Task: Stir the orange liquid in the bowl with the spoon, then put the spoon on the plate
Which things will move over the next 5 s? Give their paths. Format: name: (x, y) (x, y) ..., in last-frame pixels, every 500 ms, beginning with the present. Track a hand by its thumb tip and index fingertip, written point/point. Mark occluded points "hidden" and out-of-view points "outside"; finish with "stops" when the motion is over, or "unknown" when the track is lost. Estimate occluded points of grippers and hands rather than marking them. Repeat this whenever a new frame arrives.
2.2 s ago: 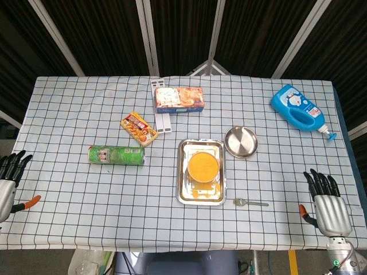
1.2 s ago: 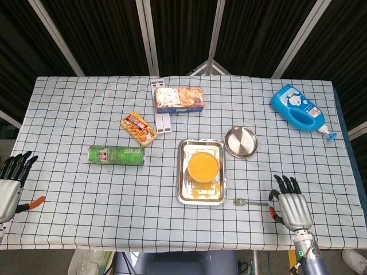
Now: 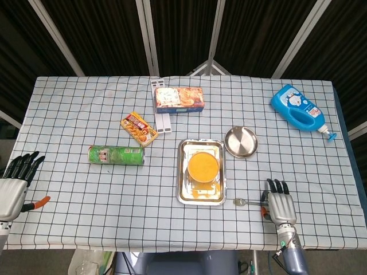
metal spoon: (250, 203) (250, 203) (249, 203) (248, 201) (247, 186) (235, 165) (215, 169) (212, 171) (213, 170) (211, 172) (214, 170)
right robot hand: (263, 208)/(262, 202) (260, 207)/(261, 203) (260, 206)/(261, 202) (260, 204)/(261, 200) (256, 194)/(258, 192) (246, 172)/(249, 170) (226, 175)/(227, 172) (222, 177)/(222, 173) (223, 177)/(222, 173) (222, 180)/(222, 174) (224, 180)/(220, 159)

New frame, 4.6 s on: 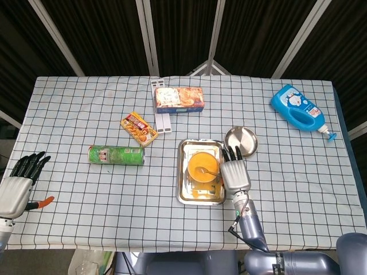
right robot hand: (222, 180)/(221, 175) (224, 180)/(220, 155) (226, 183)/(221, 155) (232, 187)/(227, 156) (230, 185)/(227, 165) (222, 181)/(218, 164) (222, 176)/(220, 165) (224, 174)/(223, 167) stops

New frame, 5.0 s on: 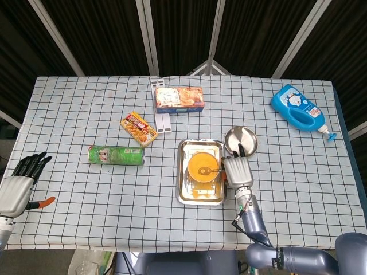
metal spoon: (215, 171) (215, 171) (215, 167) (215, 163) (215, 159) (210, 159) (209, 169) (209, 172) (212, 170) (211, 165) (209, 170)
right robot hand: (223, 173)/(222, 168) (222, 172)/(222, 168) (223, 171)/(222, 167) (224, 167)/(222, 163) (224, 163)/(221, 159) (218, 160)/(215, 157) (220, 167)/(224, 162) (218, 170)/(223, 165) (221, 166)/(227, 162) (221, 162)/(227, 158) (218, 167)/(224, 163)

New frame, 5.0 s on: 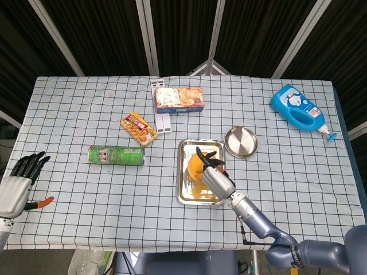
metal spoon: (209, 170) (213, 175) (214, 172) (213, 168) (211, 168) (214, 163) (216, 162) (213, 168) (213, 166) (218, 161) (218, 162)
right robot hand: (218, 167)/(224, 163) (222, 172)/(229, 168) (224, 170)/(231, 166) (223, 165)/(230, 162) (221, 166)/(228, 162) (224, 162)/(231, 158) (226, 160)/(233, 157) (223, 167)/(229, 163) (224, 164)/(231, 160) (229, 160)/(235, 156) (229, 164)/(235, 161)

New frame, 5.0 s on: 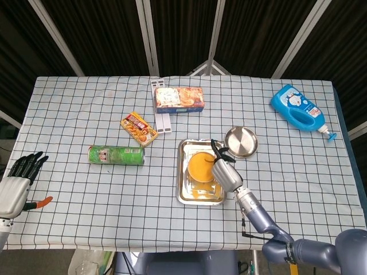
metal spoon: (218, 162) (214, 170) (214, 167) (211, 172) (214, 172) (218, 171) (217, 168) (216, 165) (219, 168) (216, 170) (213, 168)
right robot hand: (229, 164)/(235, 161) (225, 170)/(230, 166) (226, 167)/(232, 163) (224, 172)/(229, 168) (226, 172)/(232, 169) (229, 171)/(235, 167) (229, 168)/(234, 165) (228, 166)/(234, 163) (231, 169)/(234, 165) (227, 171)/(229, 167) (225, 170)/(226, 166)

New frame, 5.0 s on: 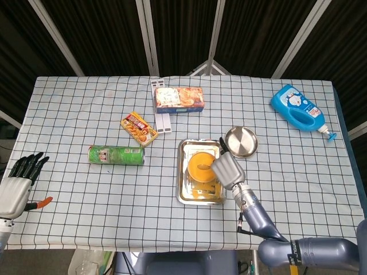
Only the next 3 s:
metal spoon: (213, 168) (216, 167) (233, 152) (247, 144) (251, 143) stops
right robot hand: (225, 170)/(226, 166) (228, 168)/(228, 164) (243, 155)/(242, 151) (255, 149)/(254, 145) (258, 150)/(253, 136) (255, 149)/(249, 124) (270, 156)/(261, 129)

